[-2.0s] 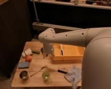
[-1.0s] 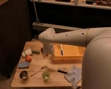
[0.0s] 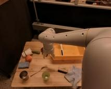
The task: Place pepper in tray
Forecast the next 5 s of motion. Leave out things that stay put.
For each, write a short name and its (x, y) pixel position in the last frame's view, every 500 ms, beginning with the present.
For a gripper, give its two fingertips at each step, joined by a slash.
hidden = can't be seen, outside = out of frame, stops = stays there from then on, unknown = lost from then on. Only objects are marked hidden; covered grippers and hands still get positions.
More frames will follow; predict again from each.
robot's right gripper: (44, 57)/(54, 57) (44, 56)/(54, 55) (39, 45)/(49, 41) (38, 39)/(46, 33) (37, 42)/(43, 36) (37, 43)/(42, 36) (35, 49)/(37, 42) (33, 53)/(35, 46) (34, 55)/(36, 48) (35, 55)/(38, 49) (36, 55)/(38, 48)

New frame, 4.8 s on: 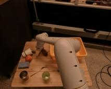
green pepper: (36, 52) (36, 52) (36, 52) (36, 52) (36, 51) (39, 41) (49, 37) (60, 37) (71, 43) (76, 50) (72, 49)
robot's right gripper: (36, 55)/(38, 48) (36, 55)/(39, 49) (36, 55)/(38, 49) (36, 55)/(37, 51) (37, 51)/(38, 50) (42, 43)/(43, 42) (53, 37)/(54, 36) (63, 38)/(65, 37) (75, 44)/(76, 43) (81, 52)/(83, 51) (77, 51)/(78, 51)

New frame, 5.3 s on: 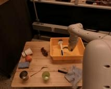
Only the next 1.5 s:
green pepper: (67, 48) (63, 50) (65, 52) (66, 52)
robot's right gripper: (70, 49)/(72, 48) (64, 52)/(67, 50) (65, 55)/(74, 52) (64, 55)/(73, 52)

